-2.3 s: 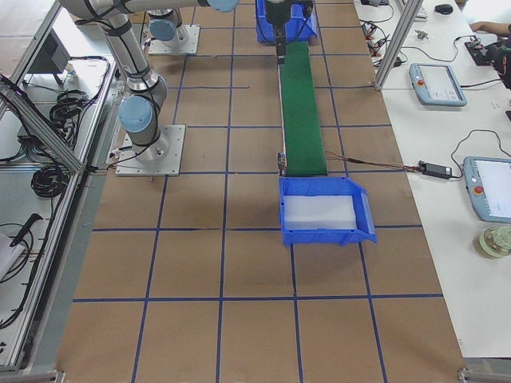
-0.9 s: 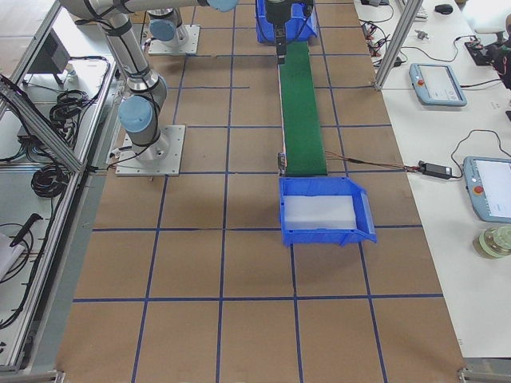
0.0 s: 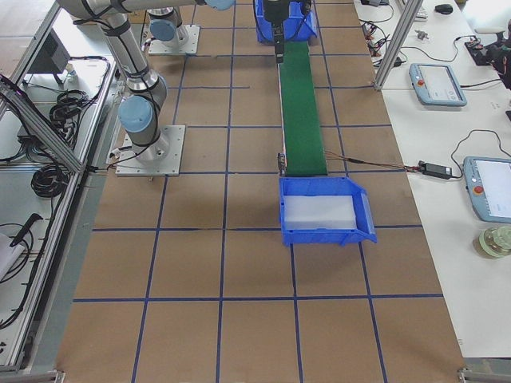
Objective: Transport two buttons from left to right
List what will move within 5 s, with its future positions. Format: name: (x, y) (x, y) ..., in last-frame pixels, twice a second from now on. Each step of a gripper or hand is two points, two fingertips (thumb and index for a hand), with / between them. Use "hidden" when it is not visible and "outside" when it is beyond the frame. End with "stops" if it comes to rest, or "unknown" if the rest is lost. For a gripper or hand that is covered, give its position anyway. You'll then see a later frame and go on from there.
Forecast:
robot's left gripper: outside outside outside outside outside outside outside/(283, 2) (276, 4)/(276, 13) (273, 8)/(273, 17) (271, 10)/(271, 19) (270, 15)/(271, 22)
robot's right gripper: (278, 46)/(280, 62) (277, 47)/(279, 63) (276, 52)/(279, 68) (282, 63)/(285, 80) stops

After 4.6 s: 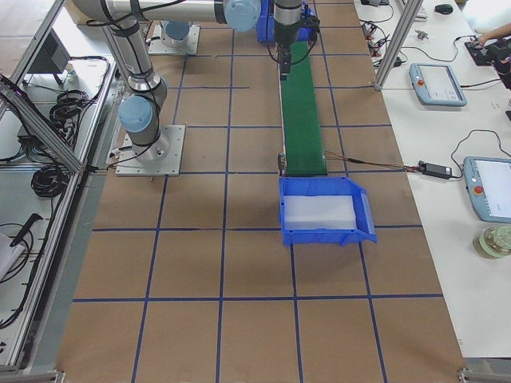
robot's left gripper: (271, 11)/(271, 19) (269, 16)/(270, 23) (268, 19)/(268, 24) (267, 20)/(268, 25) (268, 21)/(269, 26) (268, 22)/(269, 26) (270, 18)/(271, 21) (271, 9)/(271, 13) outside outside (295, 17)/(297, 22)

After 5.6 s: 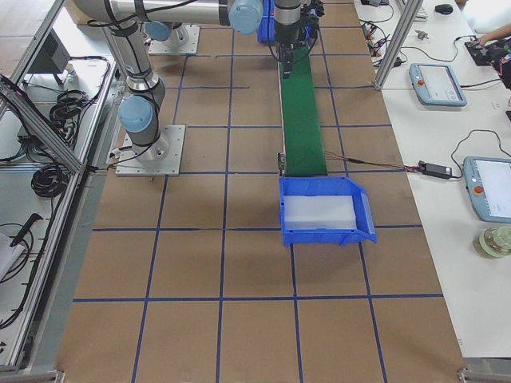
yellow-capped push button: (295, 45) (295, 50) (296, 53) (296, 56) (296, 58) (296, 60) (296, 62) (297, 64) (297, 67) (296, 69) (296, 71)
robot's left gripper: (297, 41)/(299, 46) (296, 35)/(300, 45) (297, 18)/(298, 30) (294, 0)/(295, 10) outside/(289, 5) outside/(281, 4) (287, 7)/(277, 14) (286, 11)/(275, 18) (285, 12)/(274, 19) (283, 15)/(272, 22) (282, 16)/(271, 24)
robot's right gripper: (282, 62)/(286, 78) (282, 63)/(286, 78) (283, 64)/(286, 79) (283, 64)/(287, 80) (283, 64)/(287, 80) (282, 64)/(286, 80) (282, 65)/(286, 80) (283, 64)/(287, 80) (287, 61)/(294, 75) (291, 62)/(299, 75) (285, 63)/(295, 74)

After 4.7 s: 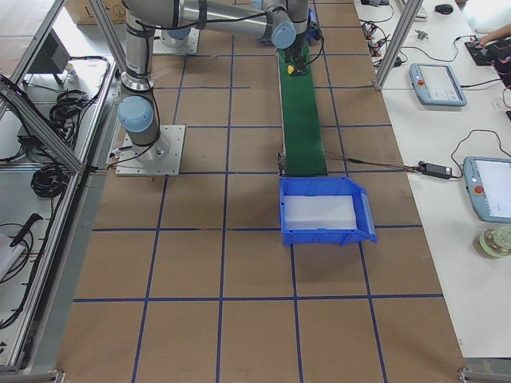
yellow-capped push button: (296, 70) (297, 72) (297, 74) (297, 76) (297, 78) (297, 79) (300, 83) (307, 88) (310, 101) (304, 135) (299, 169)
robot's left gripper: (283, 16)/(272, 24) (282, 17)/(272, 24) (281, 19)/(276, 23) (281, 17)/(277, 21) (286, 4)/(282, 8) outside outside/(290, 2) (292, 6)/(291, 10) (292, 16)/(293, 21) (293, 32)/(295, 37) (297, 42)/(298, 47)
robot's right gripper: (288, 63)/(297, 75) (287, 62)/(294, 75) (292, 66)/(294, 79) (299, 65)/(301, 78) (299, 68)/(302, 80) (299, 71)/(302, 81) (300, 74)/(302, 79) (309, 73)/(311, 79) (314, 94)/(317, 100) (311, 131)/(313, 139) (305, 166)/(305, 174)

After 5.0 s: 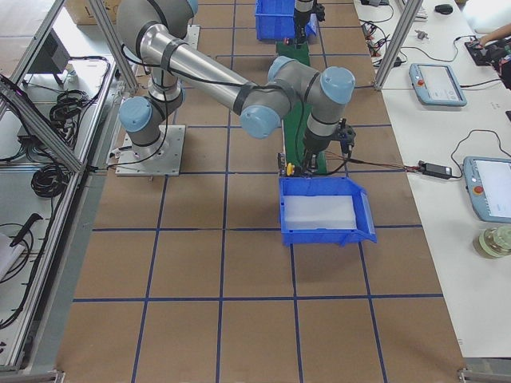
yellow-capped push button: (299, 170) (310, 185) (321, 200) (327, 208) (329, 213) (326, 218) stops
red-capped push button: (293, 41) (294, 46) (294, 51) (295, 54) (295, 56) (295, 58) (295, 60) (296, 62) (296, 64) stops
human hand: (481, 44)/(477, 43) (481, 44)/(477, 43) (481, 44)/(477, 43) (481, 44)/(477, 43) (481, 44)/(476, 43) (480, 42)/(475, 40) (477, 34)/(471, 32) (475, 30)/(469, 27) stops
robot's left gripper: (297, 42)/(299, 47) (298, 39)/(301, 49) (297, 23)/(298, 34) (294, 4)/(292, 14) outside/(291, 4) outside outside outside outside outside outside
robot's right gripper: (305, 167)/(305, 175) (315, 189)/(315, 198) (326, 198)/(327, 207) (332, 204)/(333, 213) (333, 207)/(334, 216) (333, 200)/(336, 218) (335, 173)/(338, 192) (334, 120)/(341, 138) (328, 76)/(339, 94) (323, 55)/(332, 71) (318, 51)/(326, 67)

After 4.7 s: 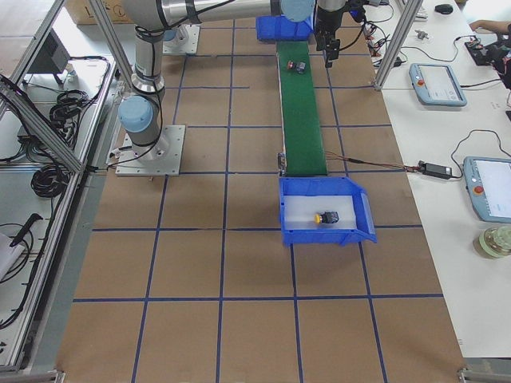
red-capped push button: (296, 67) (297, 69) (297, 71) (297, 73) (298, 76) (298, 78) (298, 79) (300, 80) (302, 82) (316, 89) (318, 126)
human hand: (475, 30)/(469, 27) (475, 30)/(469, 27) (475, 30)/(469, 27) (475, 30)/(469, 27) (475, 30)/(469, 27) (475, 30)/(469, 27) (473, 27)/(468, 24) (467, 17)/(462, 13) (461, 7)/(455, 2) (445, 13)/(438, 7) (445, 13)/(438, 8)
robot's right gripper: (320, 51)/(328, 67) (318, 50)/(325, 65) (319, 61)/(320, 75) (317, 68)/(314, 82) (307, 65)/(306, 78) (301, 68)/(300, 80) (300, 71)/(299, 83) (302, 74)/(301, 84) (304, 79)/(305, 84) (321, 83)/(322, 89) (327, 114)/(330, 122)

